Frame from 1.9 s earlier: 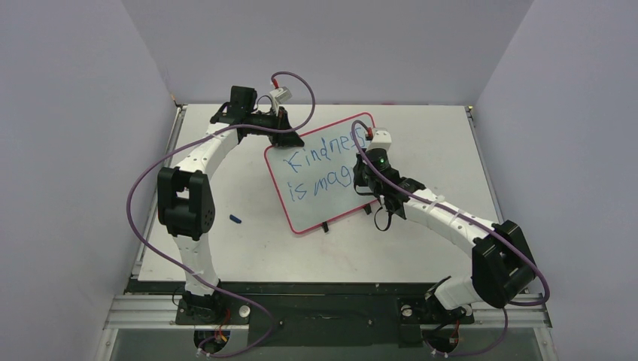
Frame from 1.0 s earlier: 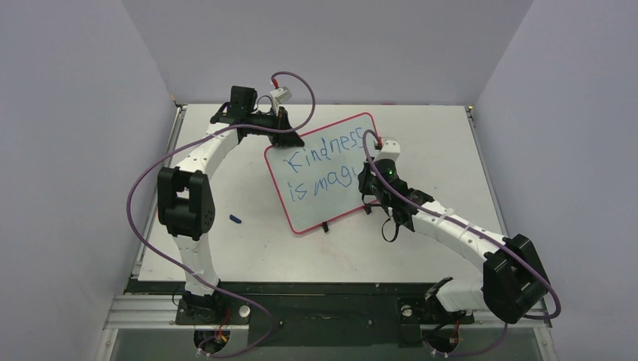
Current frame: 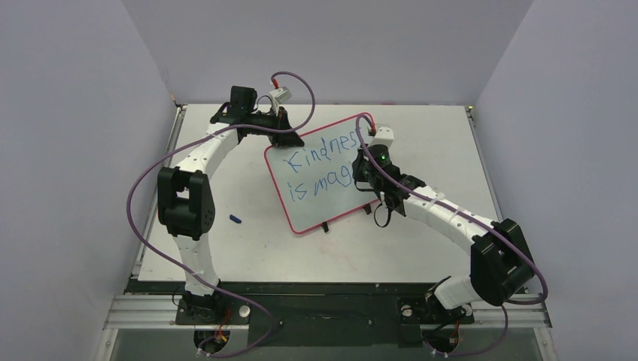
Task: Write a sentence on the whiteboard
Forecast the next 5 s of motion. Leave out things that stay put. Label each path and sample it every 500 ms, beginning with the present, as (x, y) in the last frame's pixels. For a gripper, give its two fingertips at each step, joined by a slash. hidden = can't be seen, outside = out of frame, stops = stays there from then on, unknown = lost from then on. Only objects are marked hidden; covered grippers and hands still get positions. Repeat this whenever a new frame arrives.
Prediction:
robot's right gripper: (355, 164)/(358, 164) (356, 164)/(359, 164) (369, 158)/(371, 158) (371, 161)/(374, 161) (369, 164)/(372, 164) (364, 164)/(367, 164) (359, 166)/(361, 166) (361, 173)/(364, 173) (366, 174)/(369, 174) (373, 175)/(376, 175) (386, 161)/(389, 161)

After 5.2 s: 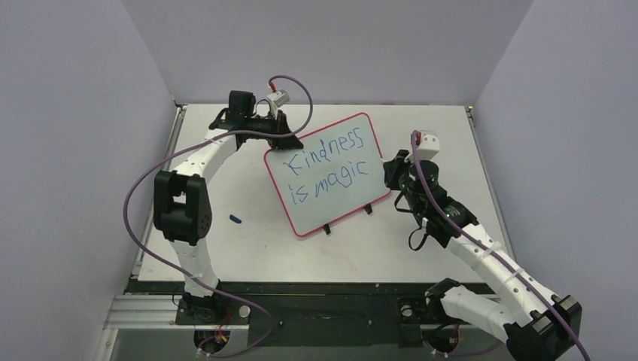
red-framed whiteboard: (329, 174) (331, 179) (333, 184) stops
blue marker cap: (235, 218) (235, 218) (235, 218) (235, 218) (235, 218) (235, 218) (235, 218) (235, 218) (235, 219) (234, 209) (232, 194)
robot's left gripper: (302, 145)/(303, 146) (300, 156)/(302, 157) (300, 161)/(303, 163) (298, 166)/(305, 171) (287, 159)/(298, 163) (205, 172)/(226, 157) (207, 213)/(215, 202) (218, 224)/(228, 211) (228, 224)/(235, 215) (232, 218)/(234, 216) (231, 198)/(232, 196)
robot's right gripper: (386, 164)/(389, 164) (389, 173)/(392, 173) (392, 174)/(395, 174) (393, 175)/(396, 175) (393, 175)/(396, 175) (389, 175)/(392, 175) (387, 175)/(390, 175) stops

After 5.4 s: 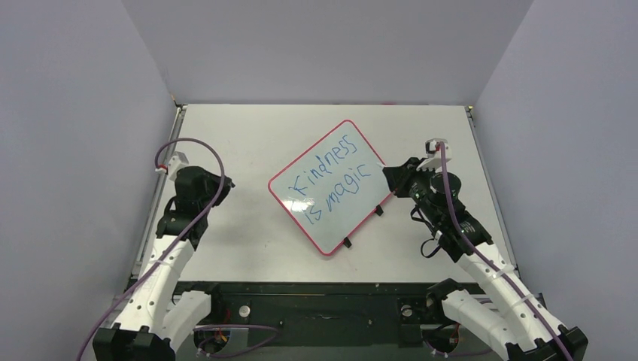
blue marker cap: (231, 183) (229, 159) (243, 152) (275, 157) (293, 159) (297, 156) stops
white marker pen: (391, 173) (392, 169) (382, 164) (357, 158) (342, 161) (331, 164) (325, 165) (323, 164) stops
robot's left gripper: (226, 181)/(227, 179) (226, 156)/(227, 155) (233, 149)/(233, 147) (272, 156)/(272, 153) (291, 157)/(291, 155) (294, 155)/(294, 152) stops
robot's right gripper: (385, 168)/(388, 168) (386, 165)/(389, 166) (375, 161)/(378, 161) (346, 153)/(349, 151) (334, 158)/(336, 157) (321, 163)/(323, 161) (316, 163)/(319, 162) (314, 163)/(316, 161) (315, 160)/(317, 159) stops

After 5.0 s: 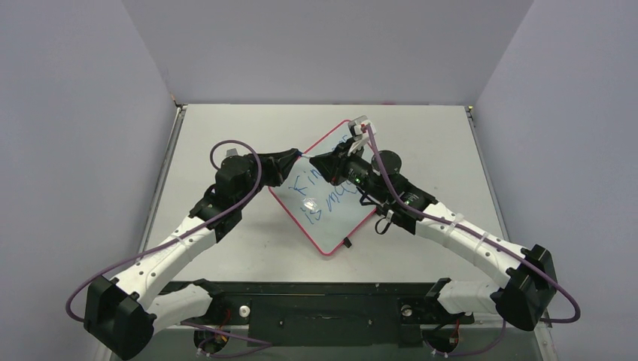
blue marker cap: (299, 154) (301, 152) (303, 151) (303, 150) (304, 149) (307, 136) (306, 138) (304, 142) (302, 148) (299, 153) (284, 154)
white marker pen: (319, 162) (319, 159) (319, 158) (317, 159) (314, 163) (319, 147) (321, 147) (322, 150) (322, 153) (319, 156) (304, 156)
robot's left gripper: (297, 153)/(296, 150) (300, 152)/(299, 149) (302, 151)/(301, 149) (303, 151)/(303, 148) (305, 149)/(304, 147) (307, 149)/(306, 146) (319, 152)/(319, 148) (288, 152)/(286, 141) (298, 160)/(298, 146) (302, 155)/(302, 150) (300, 151)/(300, 148)
robot's right gripper: (312, 158)/(314, 157) (310, 156)/(313, 155) (310, 156)/(313, 154) (310, 157)/(313, 154) (309, 155)/(312, 153) (311, 143)/(314, 142) (313, 148)/(316, 147) (317, 147)/(319, 145) (314, 153)/(316, 151) (308, 160)/(310, 158) (303, 169)/(311, 160)

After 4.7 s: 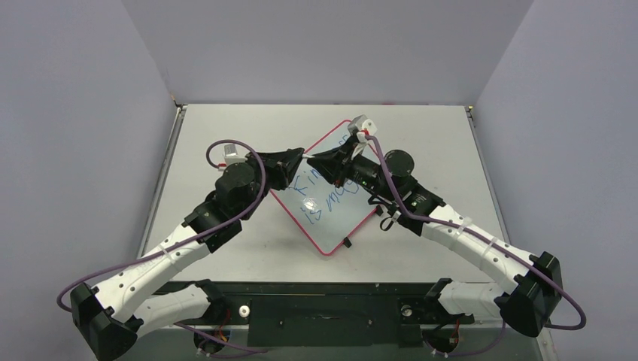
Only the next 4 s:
blue marker cap: (298, 156) (269, 152) (236, 152) (199, 170) (223, 191) (237, 199) stops
white marker pen: (318, 158) (290, 154) (258, 156) (213, 178) (234, 203) (247, 213) stops
robot's left gripper: (302, 152)/(301, 149) (296, 149)/(295, 146) (226, 147)/(226, 143) (190, 166)/(192, 163) (224, 200)/(227, 198) (231, 203)/(237, 199) (219, 199)/(233, 190) (215, 170)/(231, 162) (221, 175)/(239, 173)
robot's right gripper: (307, 160)/(309, 158) (299, 177)/(316, 158) (317, 171)/(340, 152) (324, 171)/(350, 154) (326, 172)/(352, 155) (328, 174)/(355, 158) (330, 172)/(358, 157) (344, 162)/(374, 153) (375, 154)/(410, 154)

